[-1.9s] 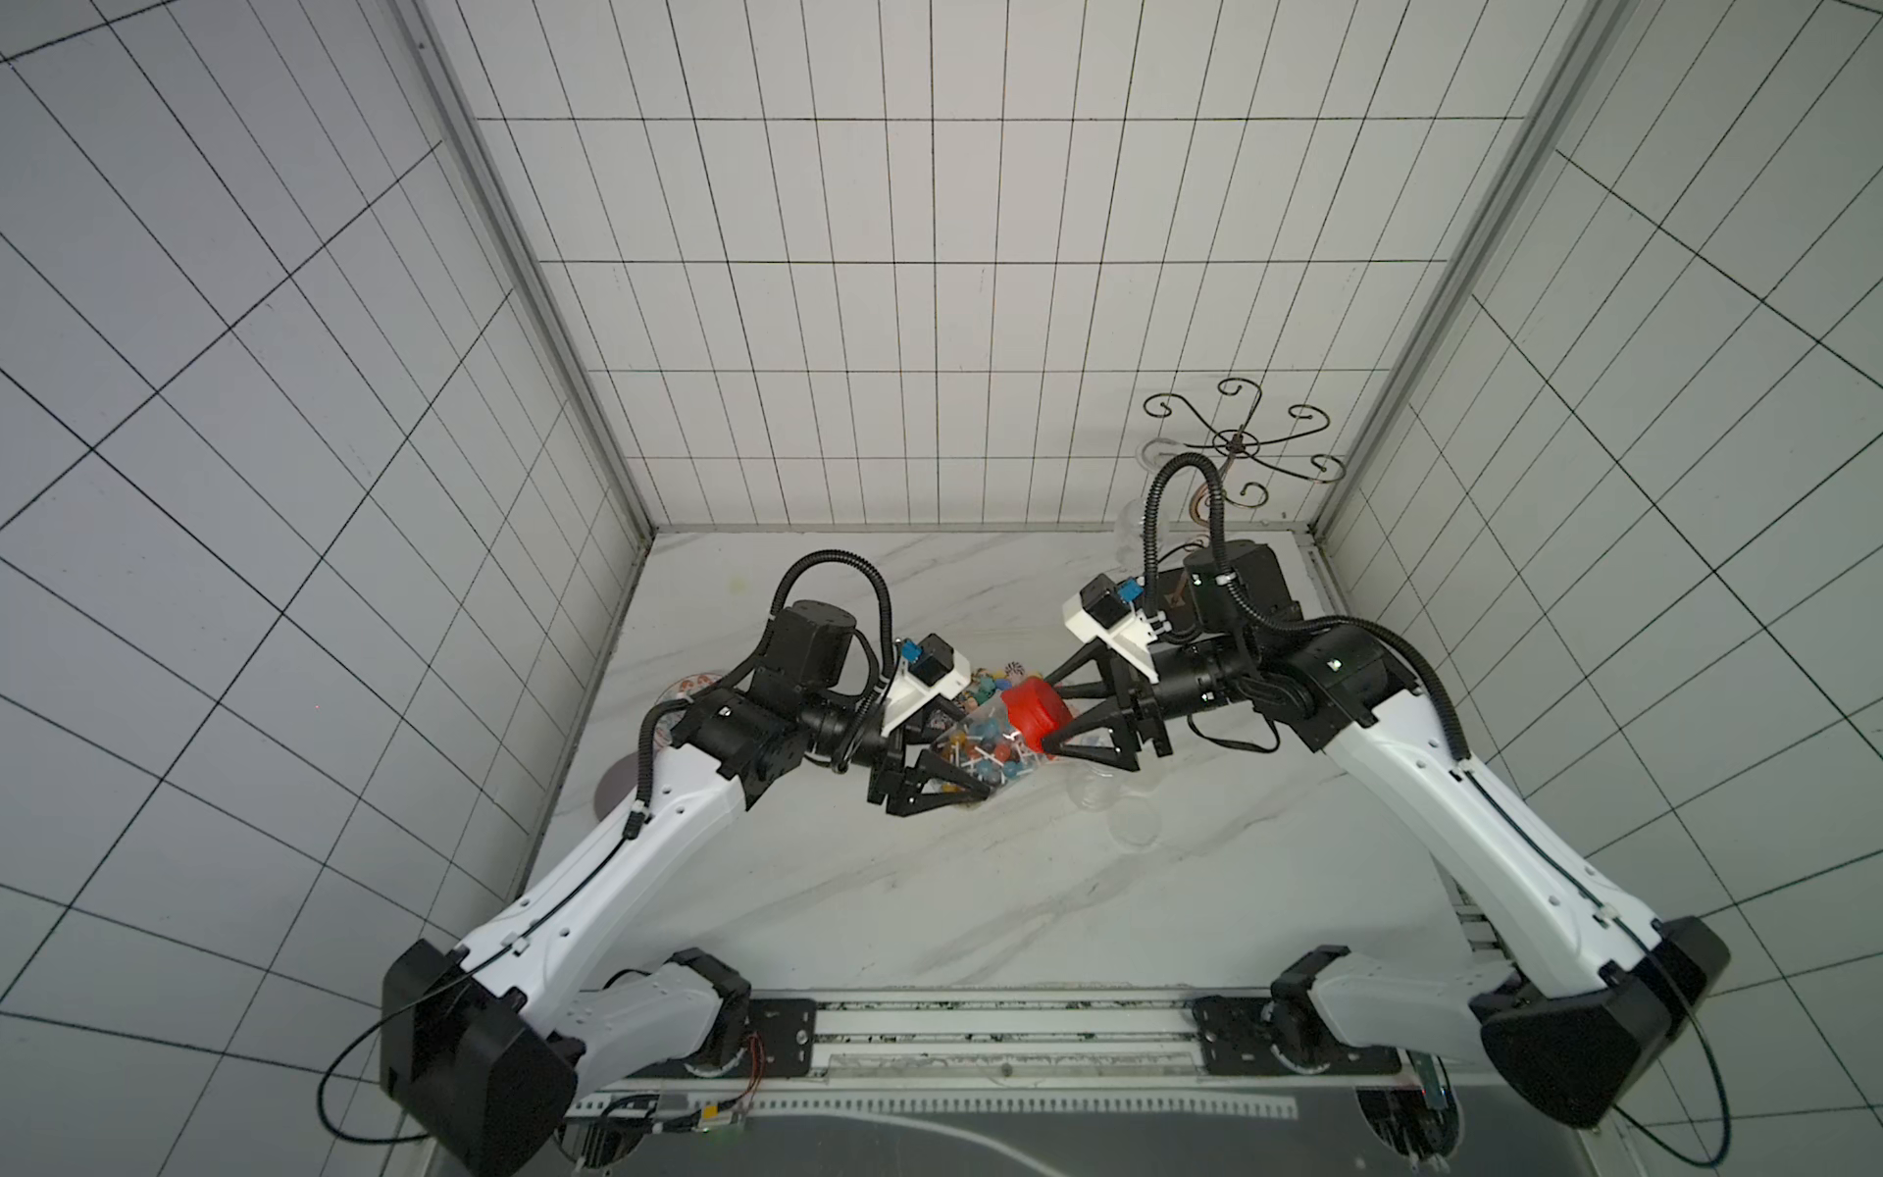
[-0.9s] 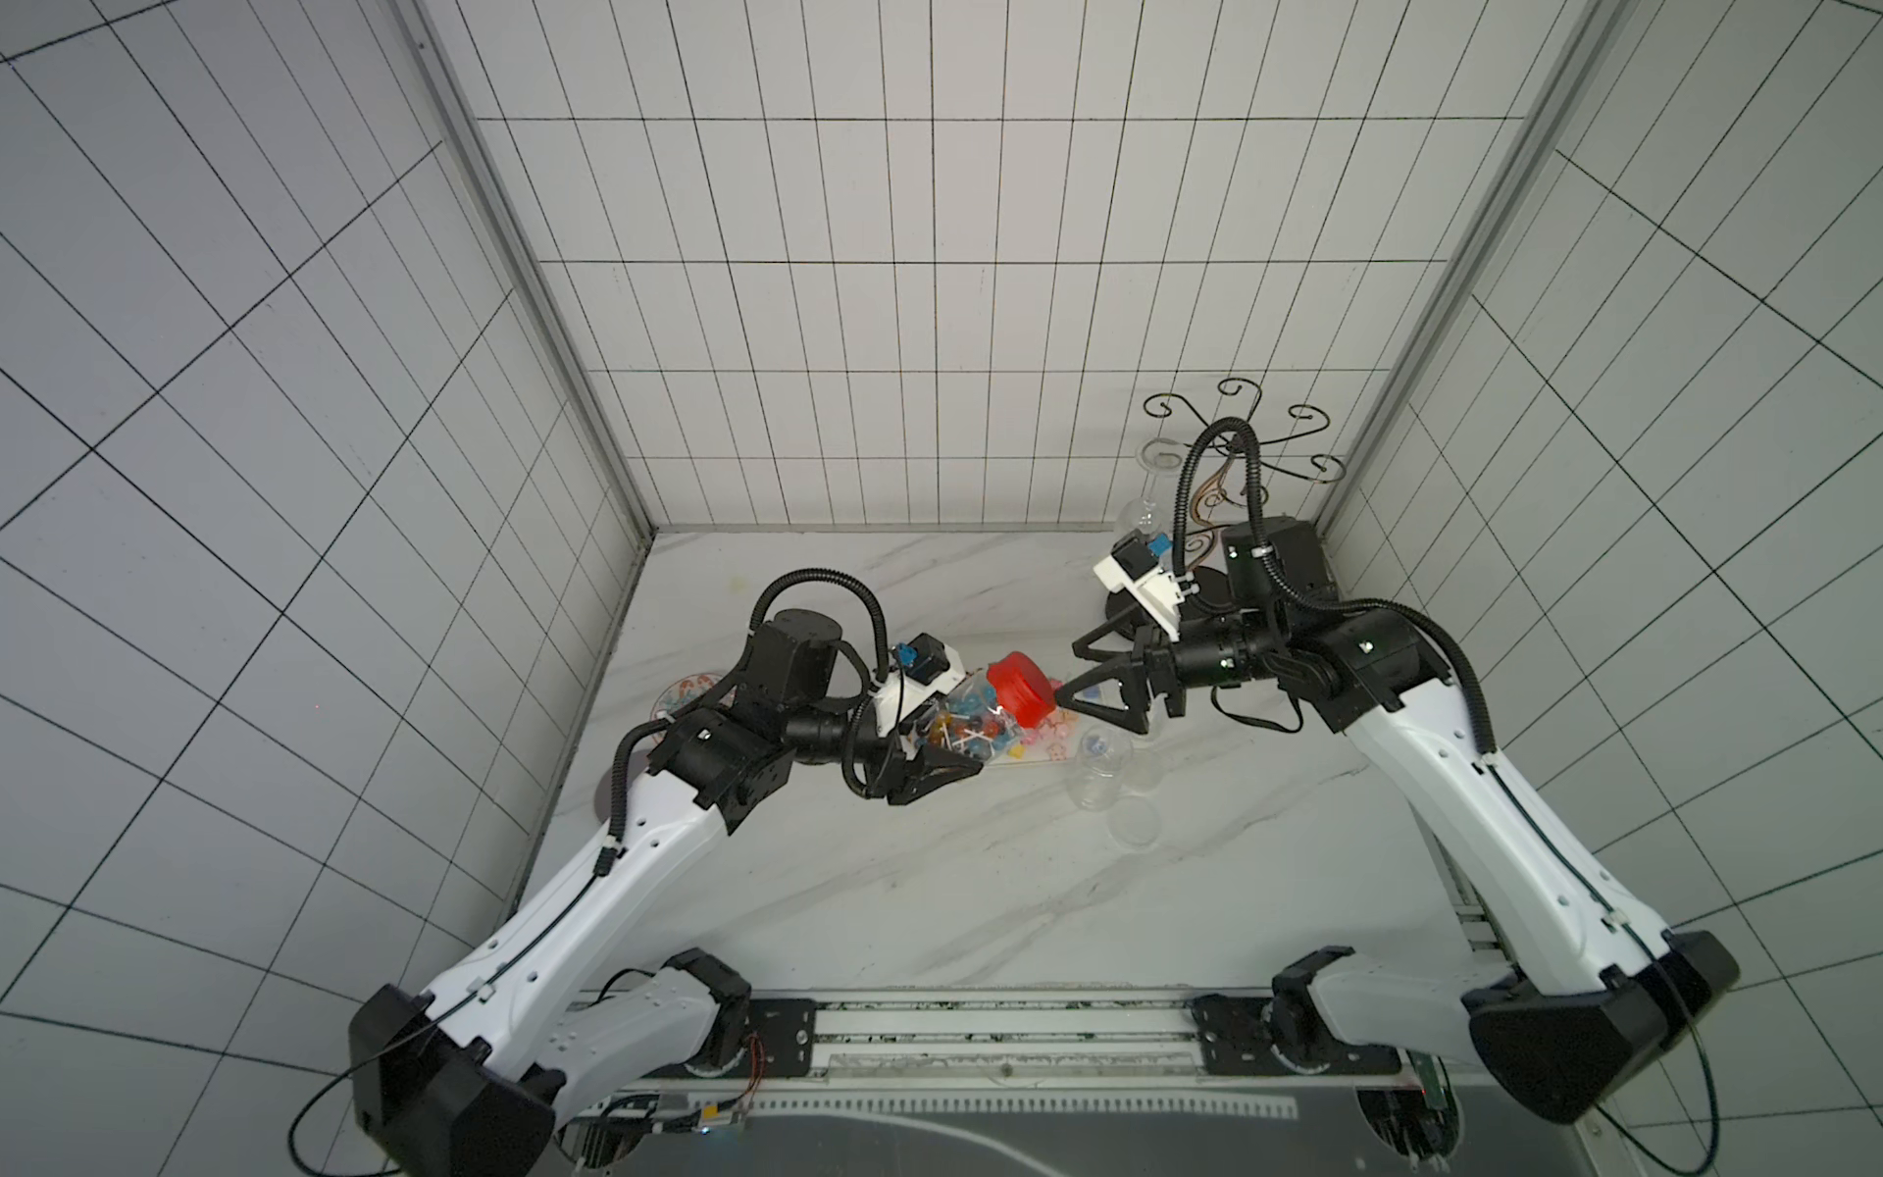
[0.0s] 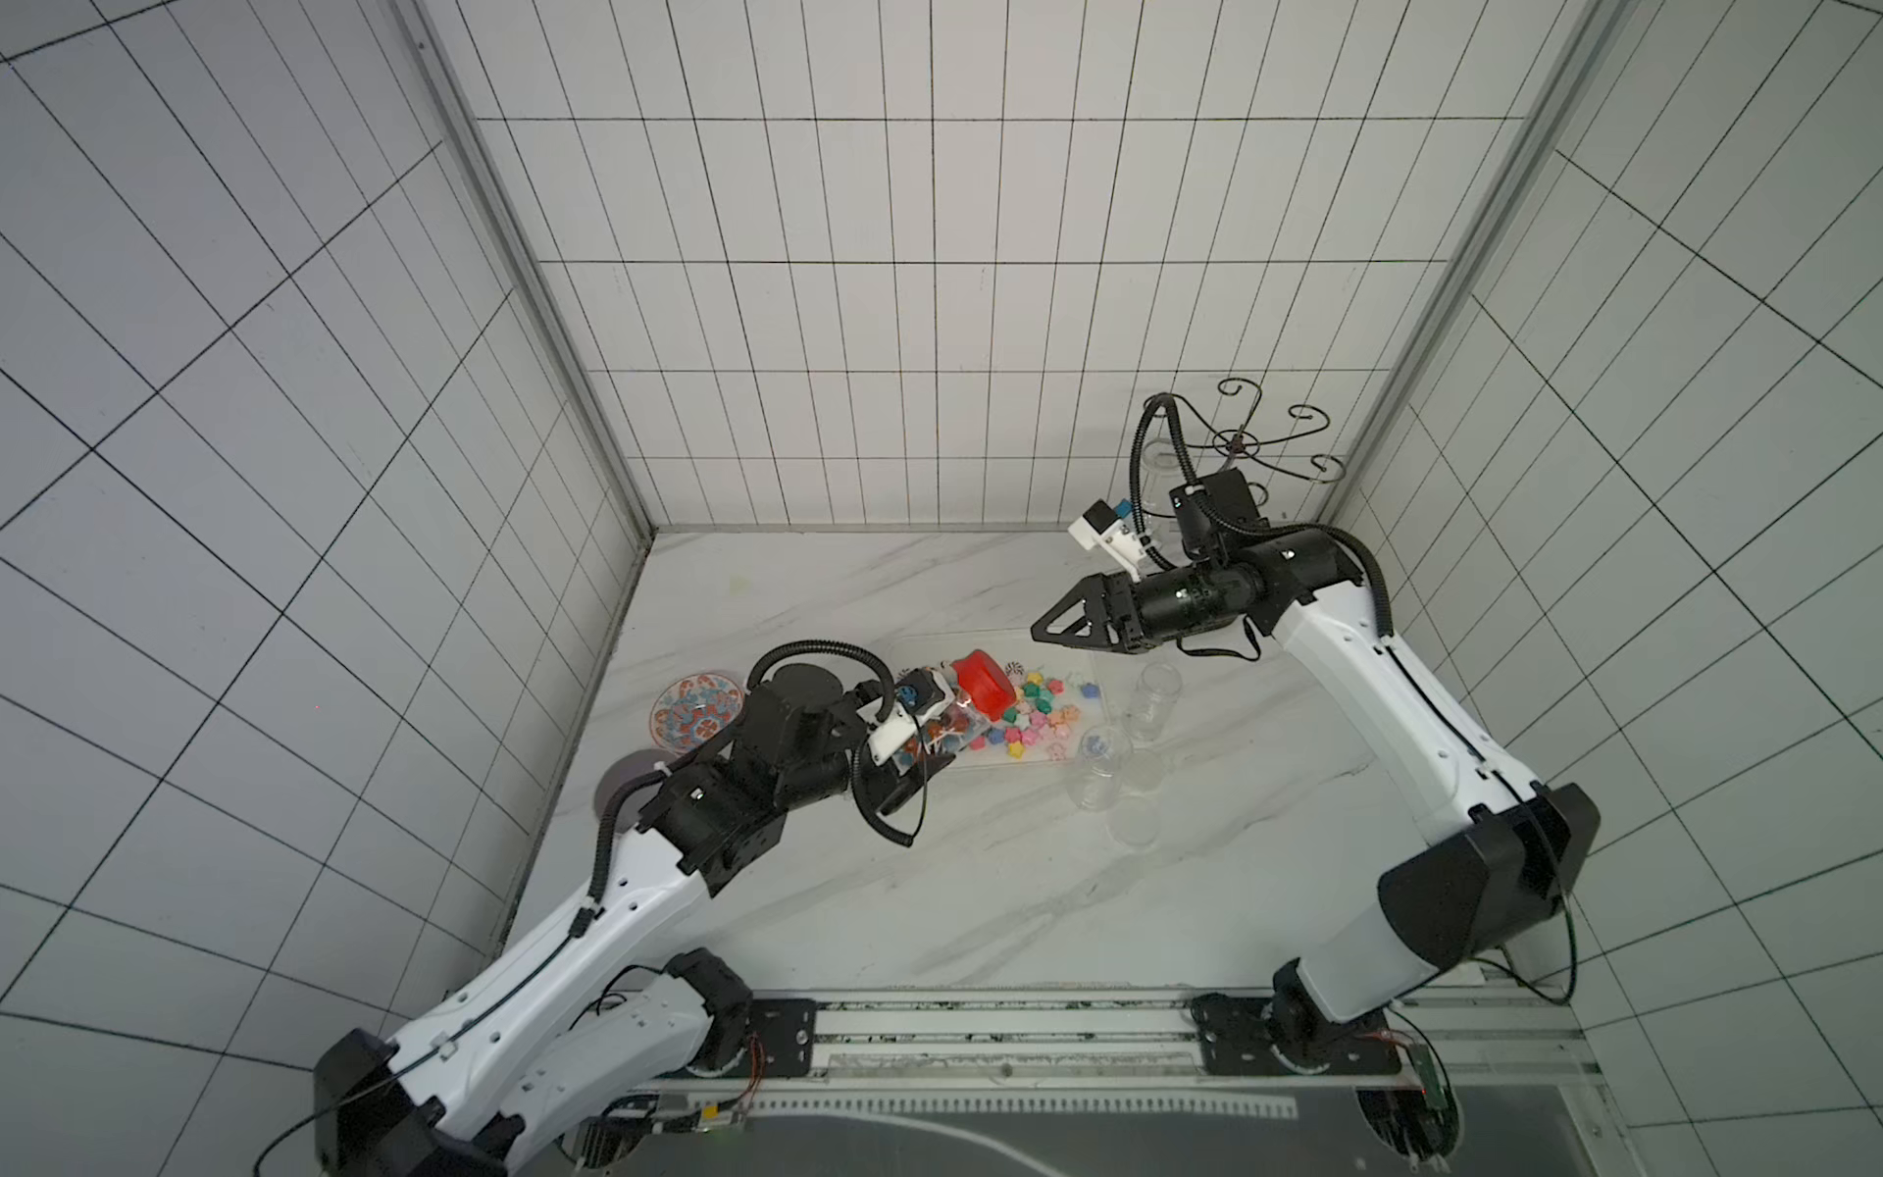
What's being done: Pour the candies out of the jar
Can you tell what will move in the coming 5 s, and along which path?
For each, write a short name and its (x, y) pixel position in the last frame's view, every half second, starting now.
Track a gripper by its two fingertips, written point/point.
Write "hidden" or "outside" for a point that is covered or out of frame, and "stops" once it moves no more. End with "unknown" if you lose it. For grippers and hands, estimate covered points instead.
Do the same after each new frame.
clear plastic jar: (938, 712) (936, 706) (938, 708) (944, 710) (953, 715) (956, 718) (956, 718) (956, 716) (968, 724) (983, 732) (984, 731)
red jar lid: (986, 683) (983, 677) (985, 681) (991, 687) (1000, 696) (1003, 700) (1003, 700) (1003, 696) (1015, 699) (1032, 705) (1037, 706)
colorful lollipop candies: (933, 718) (930, 712) (932, 714) (938, 716) (947, 721) (950, 724) (950, 724) (950, 722) (962, 730) (977, 737) (978, 737)
robot's left gripper: (917, 702)/(950, 756) (917, 697)/(949, 751) (922, 700)/(953, 754) (923, 702)/(954, 756) (934, 714)/(963, 769) (934, 716)/(963, 771) (934, 717)/(963, 771) (934, 713)/(963, 768) (954, 717)/(978, 773) (976, 727)/(984, 783) (975, 725)/(979, 782)
robot's right gripper: (1037, 633)/(1063, 636) (1036, 634)/(1061, 637) (1035, 634)/(1063, 638) (1032, 635)/(1062, 641) (1026, 642)/(1057, 651) (998, 675)/(1028, 681) (993, 687)/(1018, 696) (995, 691)/(1011, 698) (1018, 708)/(1023, 691) (1042, 729)/(1034, 687) (1051, 732)/(1041, 686)

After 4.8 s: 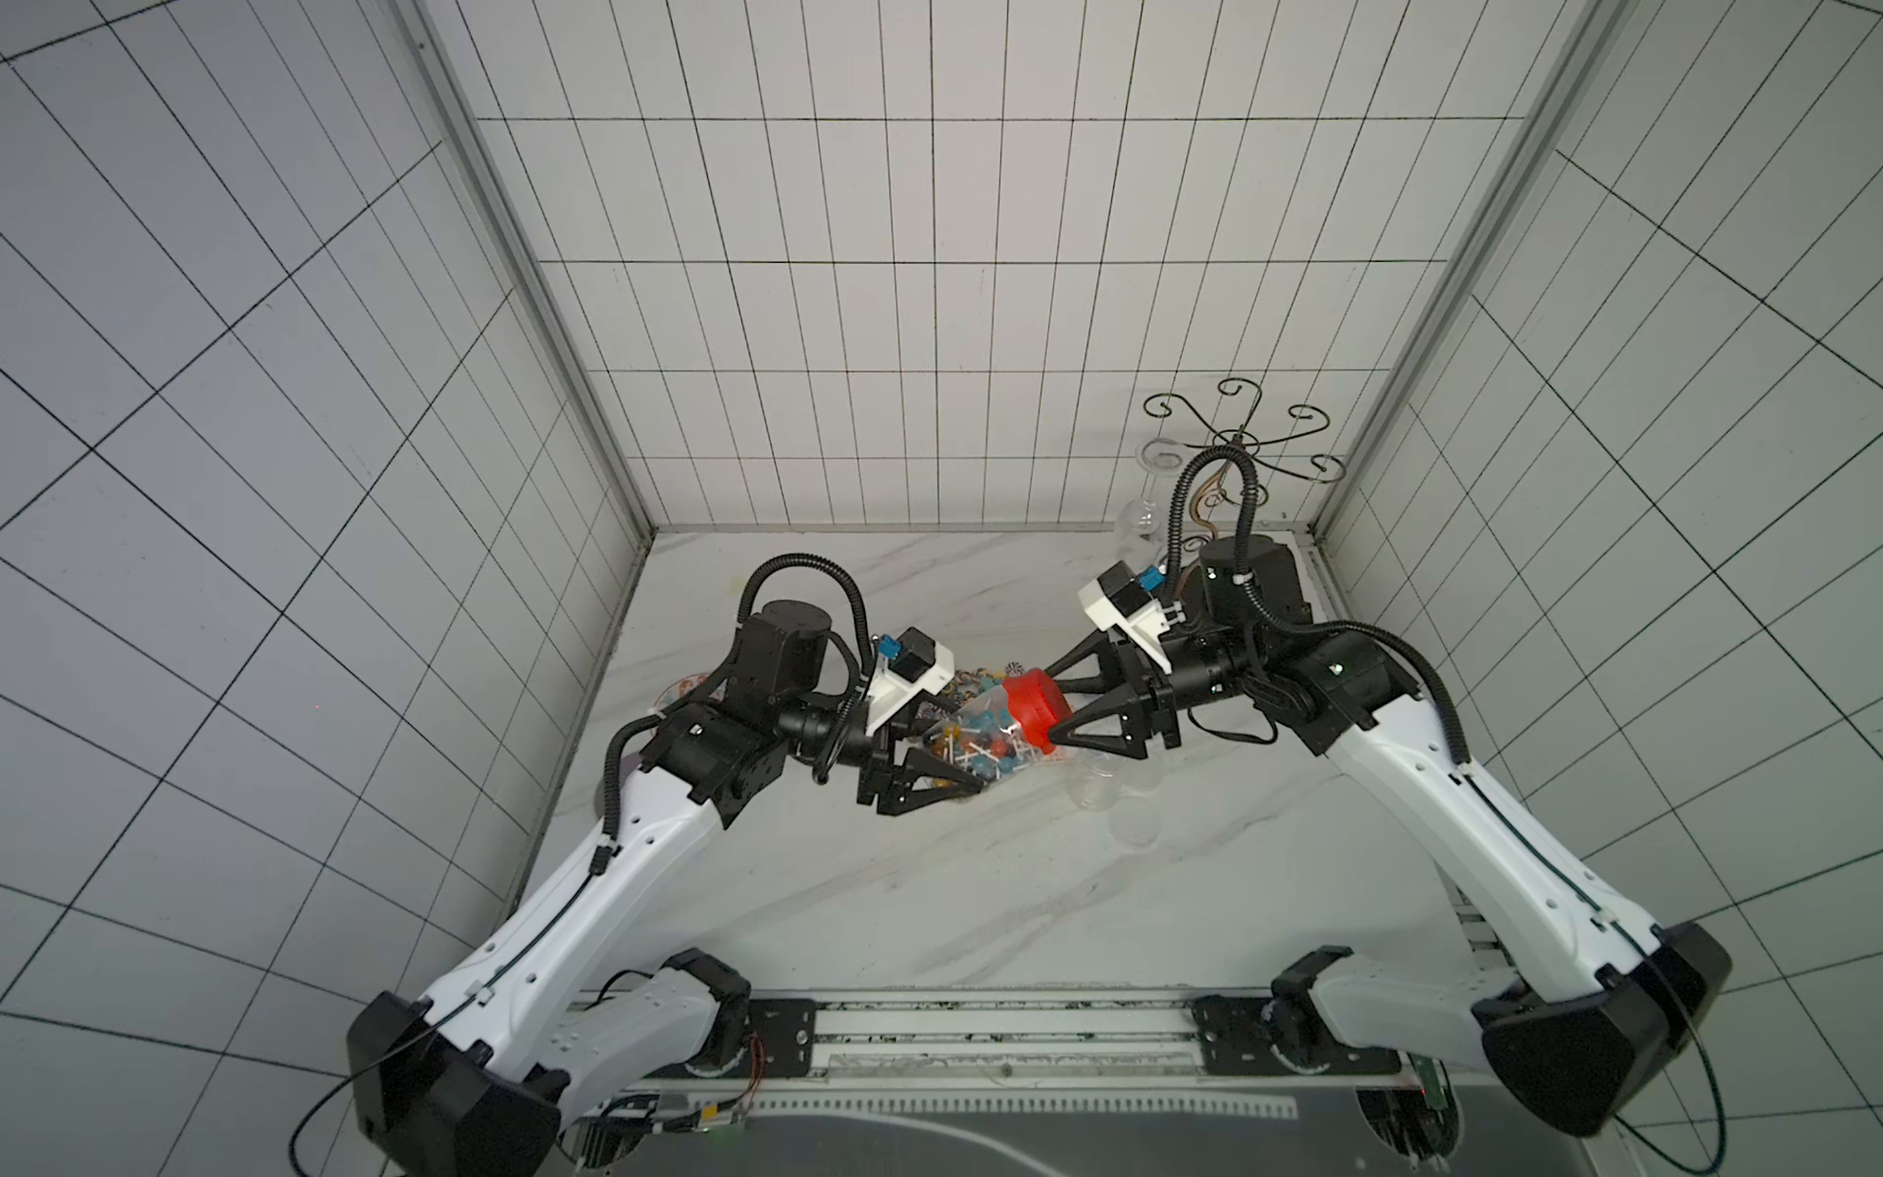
clear plastic jar: (986, 733) (983, 728) (980, 724) (977, 719) (974, 715) (961, 711) (950, 716) (947, 721) (947, 721) (950, 717) (963, 713)
red jar lid: (1039, 709) (1034, 703) (1030, 698) (1027, 693) (1024, 687) (1012, 681) (1000, 686) (997, 691) (997, 691) (999, 687) (1013, 681)
colorful lollipop candies: (980, 739) (977, 734) (974, 730) (971, 725) (968, 721) (956, 716) (944, 722) (941, 727) (941, 727) (944, 722) (957, 719)
robot's left gripper: (975, 726)/(979, 782) (973, 723)/(978, 779) (969, 719)/(977, 774) (965, 713)/(976, 768) (965, 716)/(975, 771) (932, 692)/(959, 748) (923, 705)/(956, 762) (919, 706)/(953, 764) (921, 708)/(954, 765) (922, 707)/(956, 764) (943, 697)/(971, 752)
robot's right gripper: (1049, 732)/(1039, 686) (1046, 726)/(1037, 683) (1040, 720)/(1037, 670) (1044, 707)/(1050, 660) (1058, 685)/(1069, 646) (1070, 630)/(1098, 625) (1045, 643)/(1072, 655) (1004, 668)/(1033, 682) (991, 676)/(1017, 687) (989, 679)/(1006, 687) (1005, 673)/(1015, 663)

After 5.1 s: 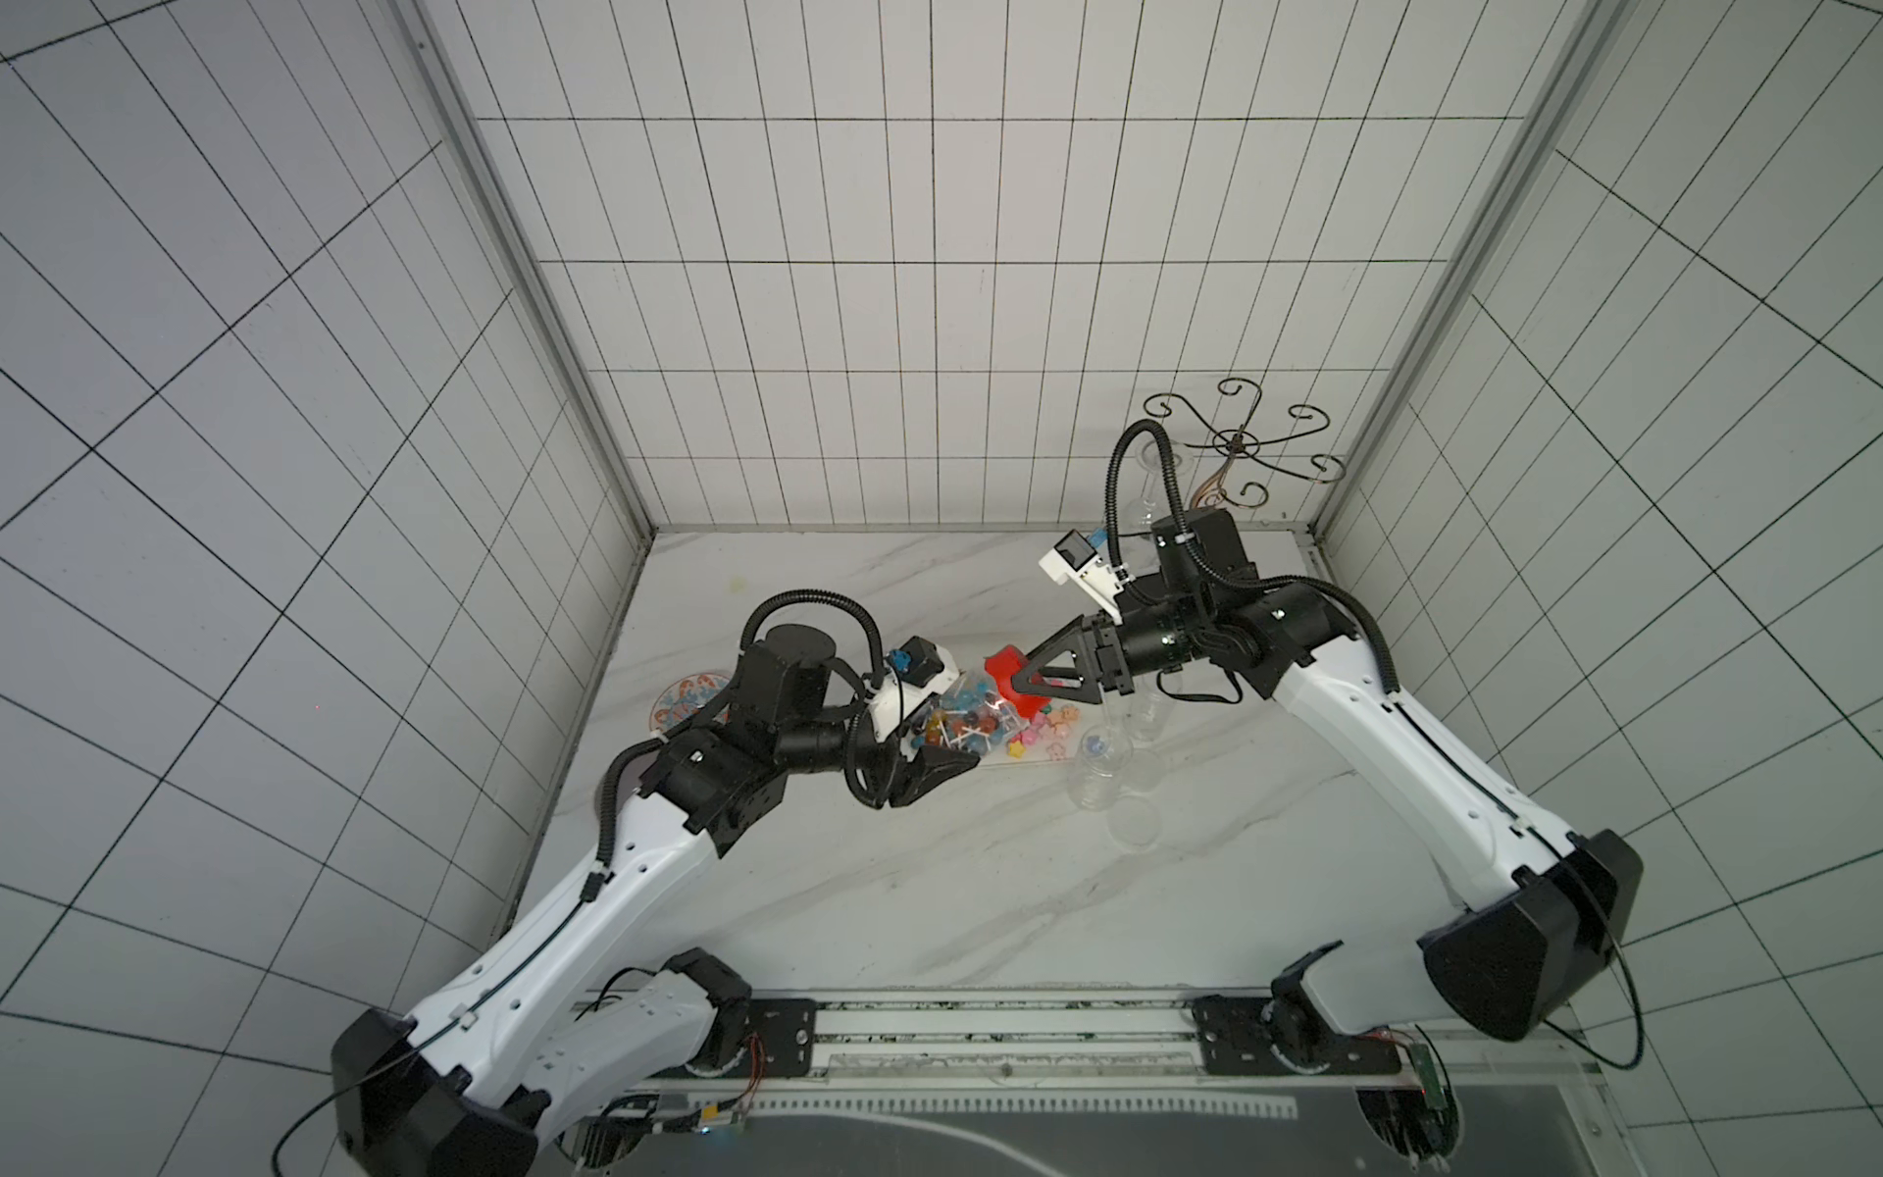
red jar lid: (1018, 680) (1034, 703) (1056, 688) (1097, 647) (1160, 677) (1215, 716) (1223, 744) (1209, 756) stops
colorful lollipop candies: (962, 718) (978, 736) (980, 746) (970, 722) (956, 707) (945, 697) (943, 697) (935, 696) (927, 701) (928, 706) hidden
robot's left gripper: (953, 705)/(977, 760) (976, 729)/(986, 785) (978, 734)/(975, 794) (959, 710)/(974, 766) (934, 684)/(963, 731) (928, 686)/(959, 732) (924, 684)/(957, 728) (912, 689)/(948, 728) (904, 694)/(942, 730) (912, 724)/(948, 757) (925, 730)/(962, 762)
robot's right gripper: (1013, 684)/(1019, 667) (1042, 718)/(1036, 678) (1073, 706)/(1061, 661) (1087, 646)/(1109, 622) (1180, 665)/(1229, 667) (1208, 703)/(1257, 715) (1207, 731)/(1251, 748) (1196, 739)/(1238, 755) (1186, 717)/(1243, 739) (1180, 703)/(1236, 723) (1170, 707)/(1224, 725)

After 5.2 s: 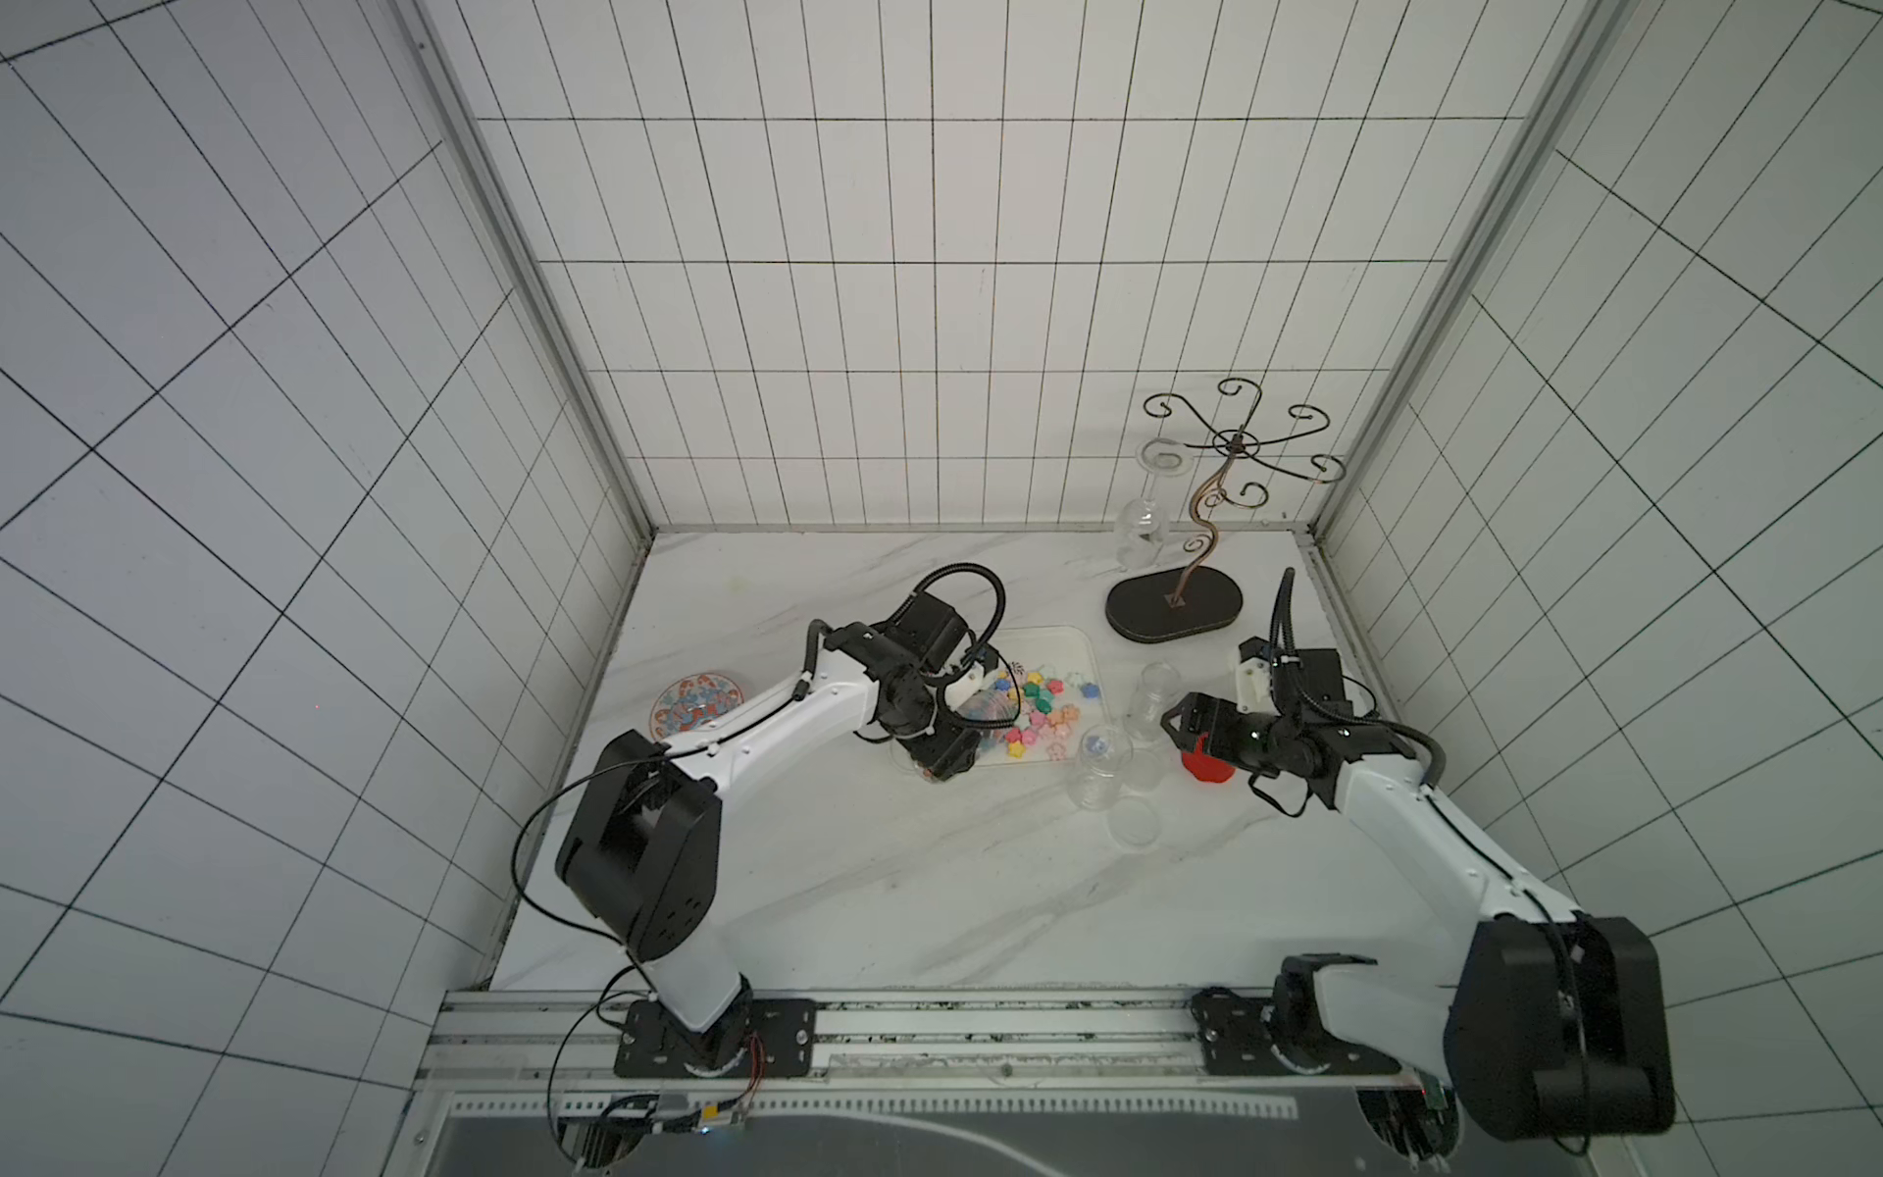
clear plastic jar: (947, 715) (950, 715) (946, 713) (944, 709) (943, 702) (943, 700) (964, 715) (986, 730) (995, 734) (1004, 738) (1000, 783)
robot's left gripper: (931, 734)/(968, 767) (934, 721)/(972, 753) (927, 717)/(964, 754) (902, 699)/(937, 740) (882, 679)/(921, 721) (903, 716)/(942, 761) (951, 728)/(974, 783) (962, 730)/(982, 787) (967, 730)/(986, 787) (945, 699)/(978, 771) (809, 610)/(878, 649)
robot's right gripper: (1167, 717)/(1219, 734) (1164, 713)/(1215, 730) (1166, 710)/(1214, 727) (1167, 707)/(1212, 724) (1168, 706)/(1214, 722) (1173, 690)/(1208, 695) (1083, 678)/(1093, 655) (1033, 724)/(1038, 707) (1026, 719)/(1026, 719) (1029, 719)/(1029, 719) (996, 775)/(997, 775)

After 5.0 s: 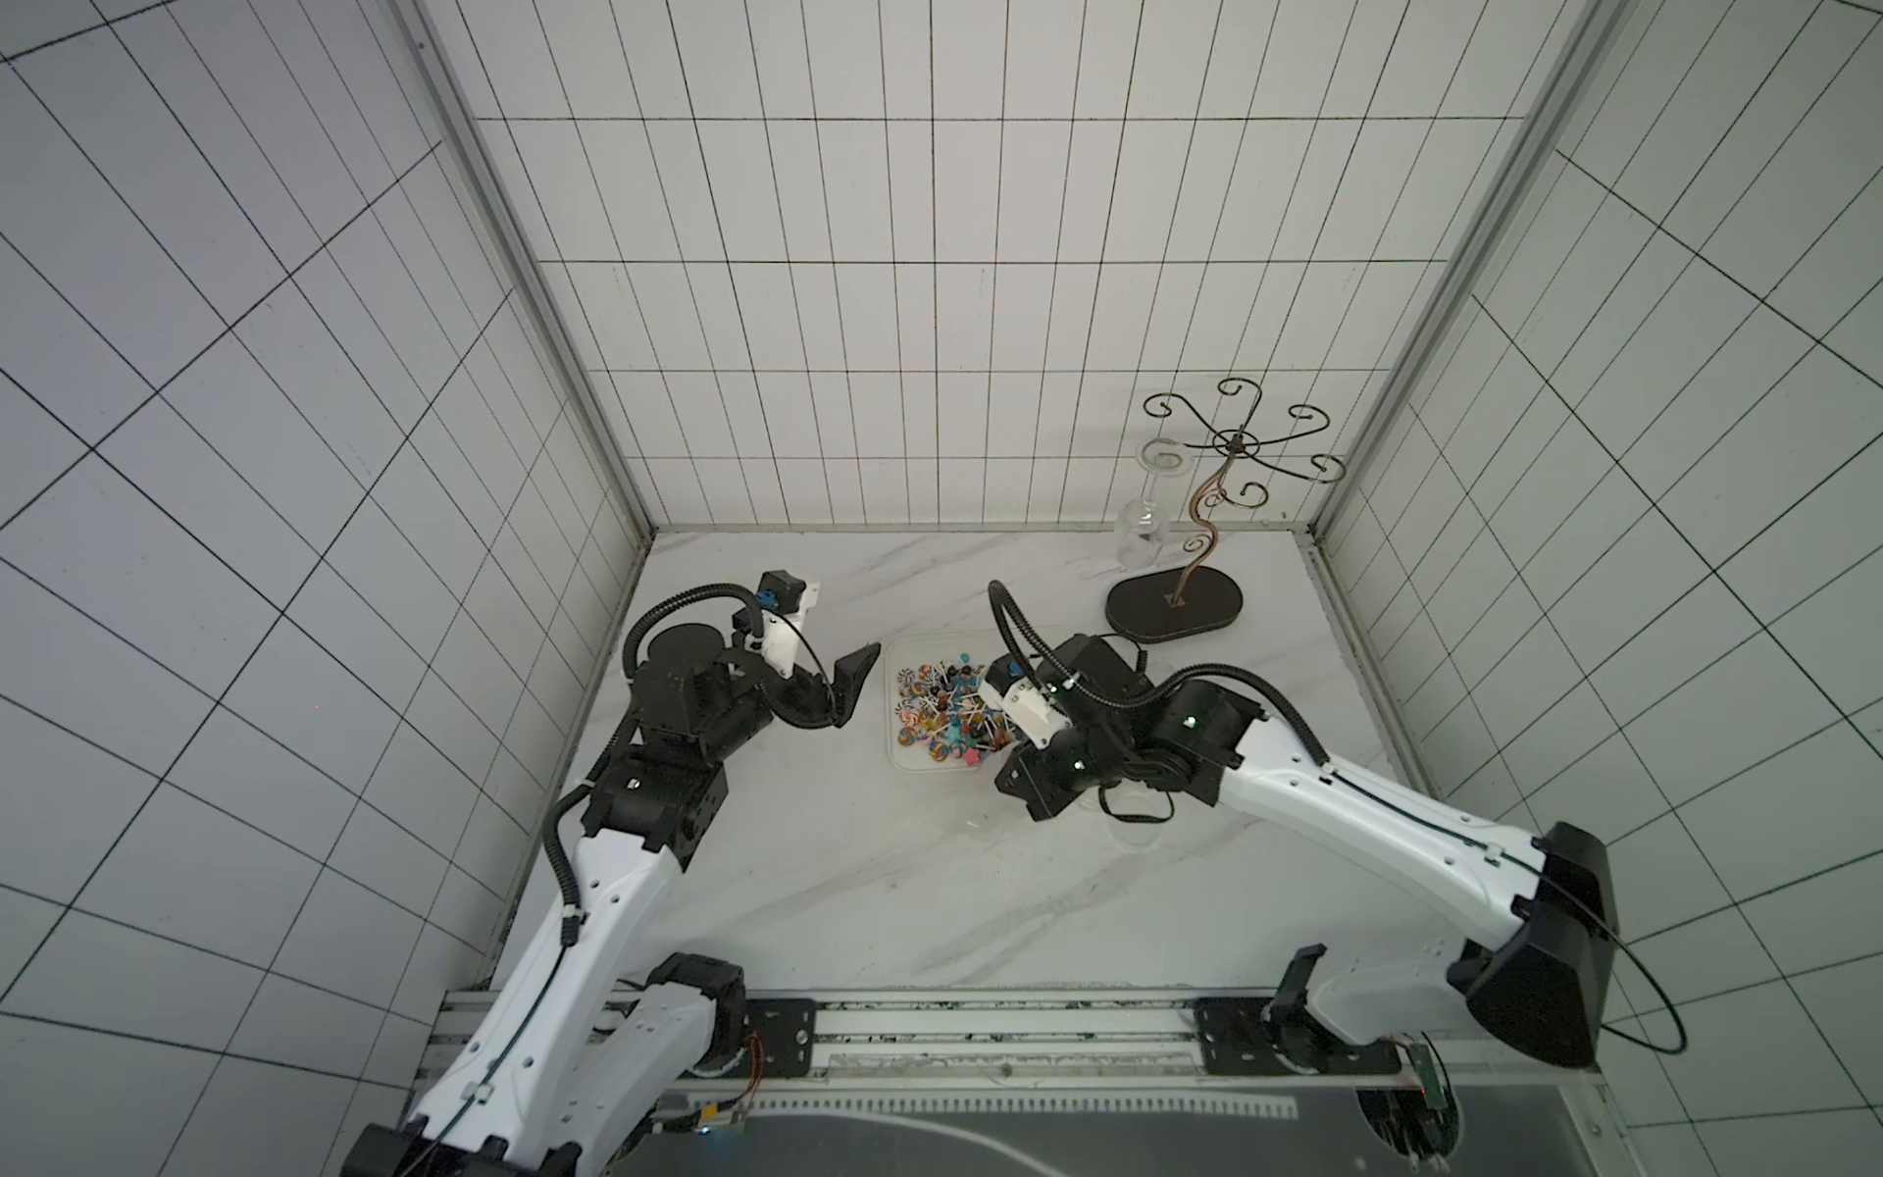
robot's left gripper: (809, 610)/(878, 649) (790, 603)/(863, 634) (791, 603)/(863, 634) (777, 602)/(852, 626) (756, 599)/(835, 616) (729, 618)/(811, 626) (694, 673)/(772, 667) (717, 679)/(789, 673) (732, 669)/(802, 666) stops
robot's right gripper: (996, 775)/(997, 775) (982, 800)/(983, 799) (965, 808)/(978, 797) (949, 764)/(993, 731) (1135, 590)/(1216, 583) (1221, 609)/(1305, 620) (1254, 644)/(1335, 661) (1261, 651)/(1340, 668) (1234, 667)/(1309, 677) stops

